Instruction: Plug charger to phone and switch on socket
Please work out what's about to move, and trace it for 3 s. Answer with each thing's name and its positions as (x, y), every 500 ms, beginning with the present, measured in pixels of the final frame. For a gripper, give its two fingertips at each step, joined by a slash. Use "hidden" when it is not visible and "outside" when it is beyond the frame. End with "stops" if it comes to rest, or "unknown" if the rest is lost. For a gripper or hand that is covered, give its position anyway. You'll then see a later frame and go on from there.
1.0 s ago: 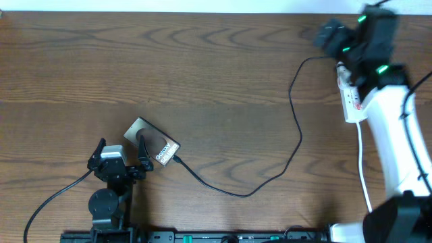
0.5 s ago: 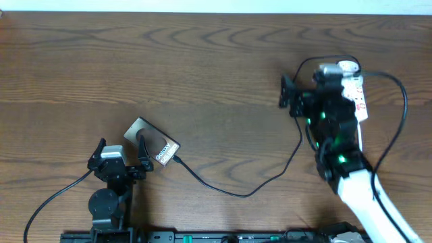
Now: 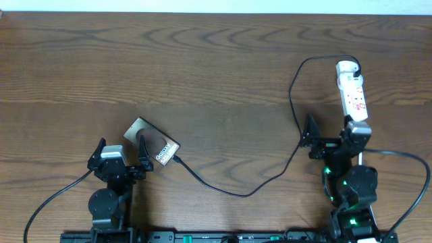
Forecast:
robot's right gripper: (308, 112)/(344, 114) (322, 130)/(358, 135) (314, 138)/(352, 137) stops

